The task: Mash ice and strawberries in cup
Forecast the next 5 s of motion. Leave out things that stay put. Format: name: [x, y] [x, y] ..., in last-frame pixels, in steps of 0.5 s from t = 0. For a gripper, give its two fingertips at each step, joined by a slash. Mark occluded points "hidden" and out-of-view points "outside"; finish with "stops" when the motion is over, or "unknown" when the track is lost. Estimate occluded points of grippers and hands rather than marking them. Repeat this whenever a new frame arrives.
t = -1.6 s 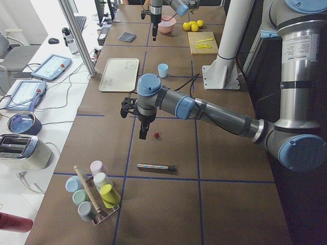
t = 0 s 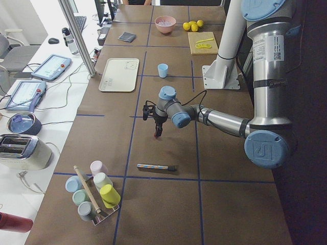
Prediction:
red strawberry: [156, 136] [156, 136] hidden hidden hidden hidden [158, 131] [160, 115] [162, 94] [165, 73] hidden
robot's left gripper: [156, 136]/[156, 124] [155, 136]/[155, 124] [155, 139]/[155, 128] [155, 140]/[155, 129] [156, 140]/[155, 130] [156, 139]/[155, 133] [157, 131]/[157, 127] [156, 105]/[155, 101] [162, 77]/[161, 74] [166, 70]/[164, 67] [164, 67]/[162, 64]

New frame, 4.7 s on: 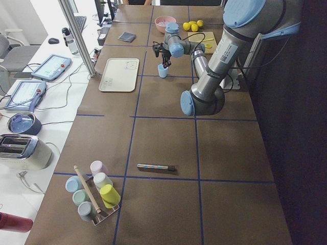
robot's left gripper: [165, 69]/[164, 65] [163, 67]/[162, 64] [163, 68]/[161, 64] [163, 69]/[160, 60] [158, 70]/[155, 60] [152, 88]/[152, 78] [149, 116]/[152, 104] [152, 142]/[156, 129] [149, 162]/[151, 148] [144, 173]/[146, 158] [145, 172]/[146, 158]

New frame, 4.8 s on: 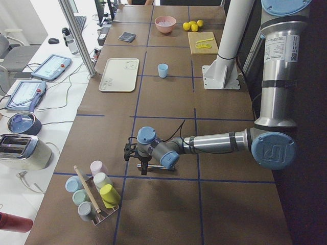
steel muddler with black tip: [156, 167] [156, 167] [156, 167] [155, 163] [153, 157] [151, 150] [144, 128] [140, 98] [142, 77] [150, 67] [157, 56]
robot's left gripper: [144, 173]/[145, 158] [147, 172]/[147, 158] [147, 174]/[148, 160] [148, 175]/[149, 161] [148, 172]/[148, 164] [145, 161]/[145, 156] [135, 126]/[137, 121] [129, 93]/[131, 89] [133, 74]/[135, 71] [146, 61]/[148, 58] [154, 51]/[156, 48]

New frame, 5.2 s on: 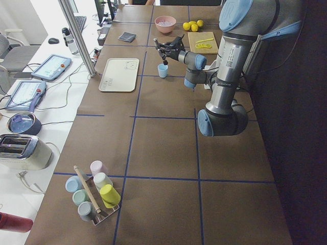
steel muddler with black tip: [161, 52] [161, 52] [160, 52] [160, 52] [159, 55] [159, 57] [159, 58] [158, 60] [157, 54] [155, 49] [145, 51]
robot's left gripper: [156, 48]/[158, 45] [158, 47]/[161, 44] [157, 47]/[159, 44] [155, 48]/[158, 45] [155, 51]/[157, 48] [154, 52]/[157, 50] [154, 55]/[156, 52] [154, 56]/[156, 53] [154, 54]/[156, 51] [151, 45]/[153, 43] [141, 40]/[144, 37]

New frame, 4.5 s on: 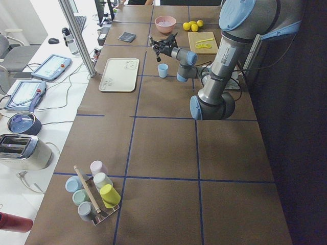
steel muddler with black tip: [155, 48] [144, 51] [137, 59] [138, 80] [139, 102] [143, 122] [147, 137] [150, 151] [153, 164] [154, 165] [154, 166]
robot's left gripper: [150, 45]/[153, 42] [141, 40]/[144, 37] [126, 57]/[128, 54] [128, 81]/[129, 77] [132, 103]/[131, 98] [137, 125]/[137, 121] [143, 145]/[143, 141] [146, 160]/[146, 156] [145, 166]/[145, 161] [145, 166]/[145, 162] [144, 169]/[145, 158]

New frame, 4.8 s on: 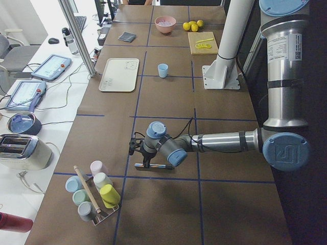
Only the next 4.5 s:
robot's left gripper: [145, 167]/[145, 161] [144, 171]/[146, 157] [144, 170]/[147, 156] [142, 171]/[147, 156] [147, 173]/[152, 156] [147, 179]/[150, 161] stops

